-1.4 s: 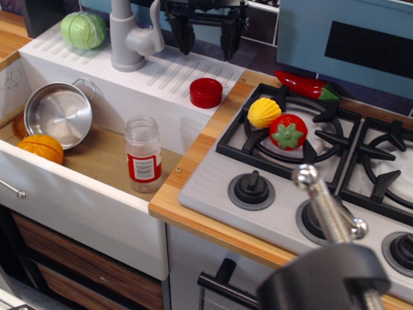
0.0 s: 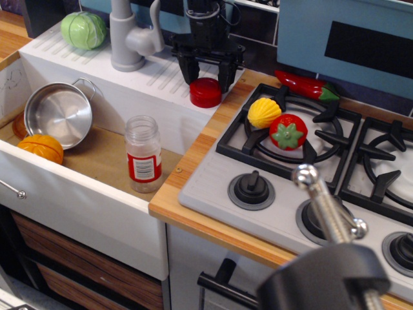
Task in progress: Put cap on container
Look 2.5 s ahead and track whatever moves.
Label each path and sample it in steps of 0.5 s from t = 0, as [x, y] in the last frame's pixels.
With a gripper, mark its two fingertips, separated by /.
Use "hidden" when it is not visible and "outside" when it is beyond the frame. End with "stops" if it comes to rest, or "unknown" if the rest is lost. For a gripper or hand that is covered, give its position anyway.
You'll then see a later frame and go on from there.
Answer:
red cap: [206, 93] [200, 101] [181, 88] [165, 98] [149, 108] [137, 116]
black gripper: [192, 86]/[224, 92] [187, 92]/[220, 99] [169, 79]/[201, 87] [154, 90]/[185, 98] [140, 100]/[169, 109] [128, 108]/[157, 118]

